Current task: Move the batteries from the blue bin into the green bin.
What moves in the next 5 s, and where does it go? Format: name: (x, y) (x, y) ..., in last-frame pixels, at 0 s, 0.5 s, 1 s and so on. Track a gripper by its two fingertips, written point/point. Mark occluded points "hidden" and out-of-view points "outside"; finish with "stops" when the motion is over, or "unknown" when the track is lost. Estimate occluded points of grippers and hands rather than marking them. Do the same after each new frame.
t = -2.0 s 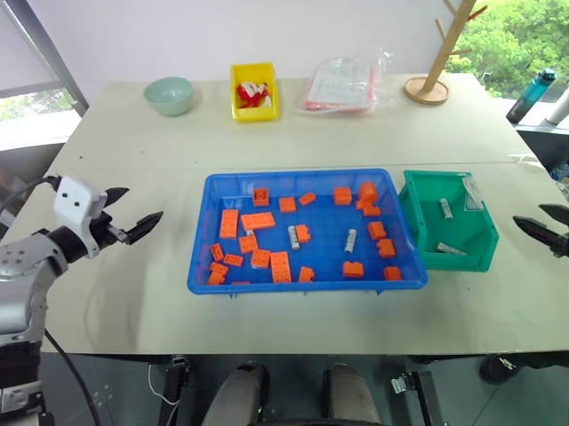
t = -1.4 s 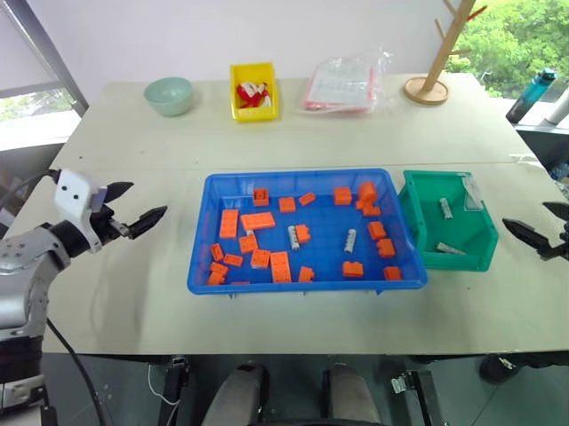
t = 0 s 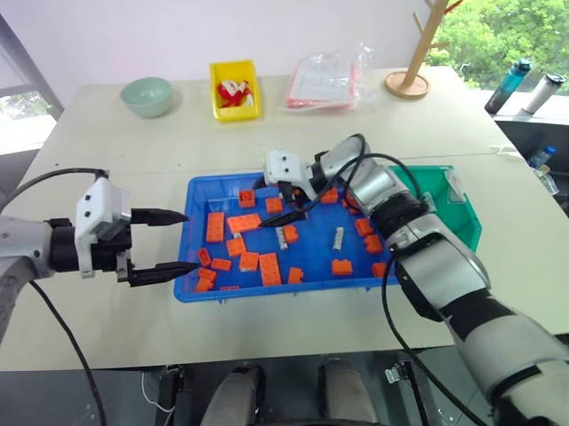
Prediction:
long orange brick: (244, 223) (239, 224) (245, 220) (278, 203) (297, 212) (316, 221) hidden hidden (324, 223) stops
grey battery: (235, 229) (230, 231) (231, 230) (232, 228) (231, 228) (230, 228) (230, 227) (238, 214) (301, 198) (434, 201) (437, 222)
left gripper: (190, 218)/(201, 264) (188, 211)/(200, 257) (194, 209)/(206, 255) (196, 208)/(207, 253) (183, 208)/(197, 251) (171, 207)/(187, 248) (170, 206)/(187, 248) (176, 204)/(193, 247) (194, 201)/(208, 243) (223, 197)/(233, 239) (224, 197)/(235, 240)
right gripper: (252, 187)/(258, 225) (250, 201)/(251, 241) (250, 207)/(251, 233) (276, 194)/(276, 214) (256, 201)/(253, 223) (236, 207)/(230, 232) (226, 209)/(224, 234) (235, 205)/(235, 219) (305, 195)/(301, 203) (438, 200)/(432, 205) (344, 141)/(333, 176)

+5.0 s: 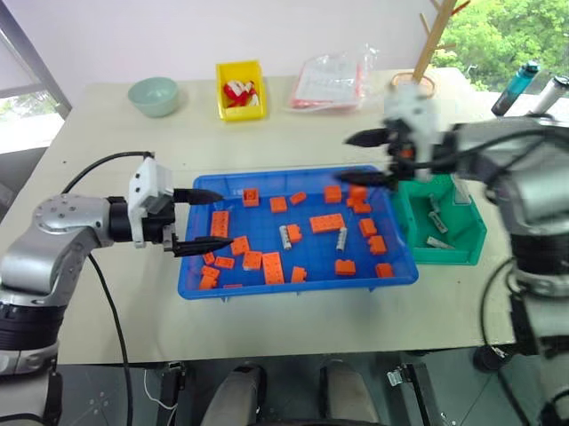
grey battery: (284, 237) (283, 238) (324, 207) (366, 176) (415, 186) (426, 203) hidden hidden (424, 201) stops
left gripper: (224, 197)/(235, 240) (234, 204)/(242, 249) (233, 203)/(241, 248) (232, 202)/(241, 246) (236, 198)/(246, 242) (240, 195)/(248, 240) (241, 195)/(248, 239) (242, 193)/(249, 238) (243, 192)/(250, 237) (246, 192)/(253, 236) (248, 195)/(254, 241)
right gripper: (344, 141)/(333, 176) (283, 216)/(292, 254) (326, 188)/(324, 222) (369, 160)/(357, 189) (427, 160)/(405, 188) (409, 177)/(388, 211) (352, 208)/(341, 239) (346, 223)/(337, 245) (344, 231)/(335, 247) (347, 231)/(336, 246) (352, 240)/(338, 253)

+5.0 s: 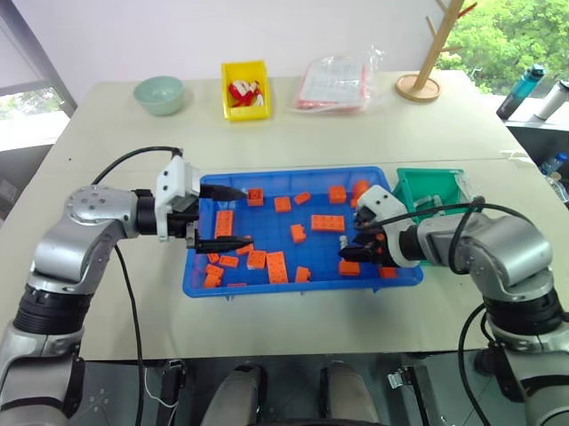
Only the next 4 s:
grey battery: (345, 248) hidden (368, 256) (364, 254) (359, 250) (350, 239) (353, 199) (392, 213) (431, 226)
left gripper: (248, 195)/(254, 241) (247, 195)/(254, 240) (248, 193)/(255, 237) (249, 191)/(258, 235) (246, 191)/(255, 236) (245, 187)/(253, 232) (244, 185)/(253, 230) (241, 183)/(248, 228) (237, 181)/(243, 227)
right gripper: (352, 240)/(338, 253) (339, 230)/(321, 246) (343, 212)/(331, 244) (347, 213)/(361, 254) (344, 218)/(368, 248) (341, 223)/(353, 241) (349, 193)/(349, 203) (418, 179)/(410, 199) (488, 166)/(471, 195)

